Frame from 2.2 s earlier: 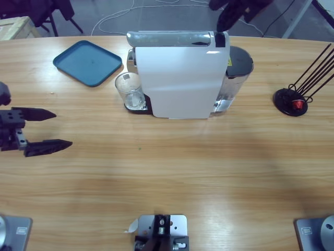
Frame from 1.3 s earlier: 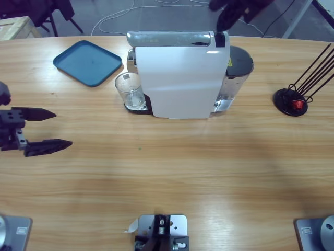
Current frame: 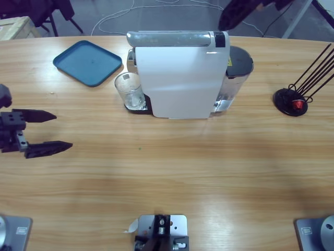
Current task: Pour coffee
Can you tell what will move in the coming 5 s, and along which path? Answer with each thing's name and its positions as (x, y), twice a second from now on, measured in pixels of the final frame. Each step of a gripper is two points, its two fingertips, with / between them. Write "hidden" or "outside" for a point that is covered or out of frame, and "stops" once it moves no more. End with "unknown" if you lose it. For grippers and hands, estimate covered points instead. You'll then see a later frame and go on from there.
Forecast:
left gripper: (57, 118)/(73, 144) (57, 119)/(73, 145) (58, 121)/(73, 153) (47, 105)/(65, 135) (39, 93)/(59, 122) (33, 84)/(53, 112) (33, 80)/(53, 107) (39, 79)/(58, 106) (46, 77)/(64, 105) (51, 64)/(68, 94) (77, 55)/(92, 85)
right gripper: (219, 30)/(221, 28) (228, 39)/(230, 36) (261, 87)/(286, 68) (280, 130)/(311, 102) (283, 136)/(313, 108) (281, 136)/(312, 108) (281, 135)/(312, 108) (283, 134)/(314, 106) (286, 132)/(318, 104) (296, 130)/(329, 103) (297, 131)/(330, 103)

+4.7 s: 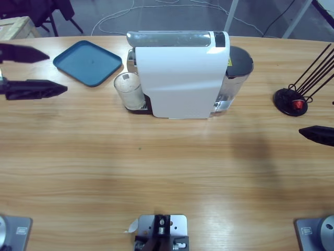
clear glass cup: (130, 91) (130, 91) (130, 91) (130, 91) (130, 91) (130, 91) (110, 70) (86, 51) (79, 51) stops
left gripper: (50, 57)/(68, 88) (94, 54)/(108, 83) (112, 61)/(123, 87) (124, 66)/(132, 90) (126, 69)/(135, 92) (128, 72)/(137, 93) (108, 54)/(118, 69) (85, 35)/(95, 45) (80, 36)/(89, 43) (79, 38)/(90, 46) (57, 68)/(68, 85)
right gripper: (299, 131)/(332, 103) (296, 131)/(329, 104) (292, 133)/(325, 105) (289, 134)/(322, 107) (290, 134)/(323, 106) (290, 133)/(323, 106) (291, 133)/(324, 106) (291, 131)/(325, 104) (291, 128)/(325, 101) (292, 128)/(326, 101) (301, 126)/(329, 100)

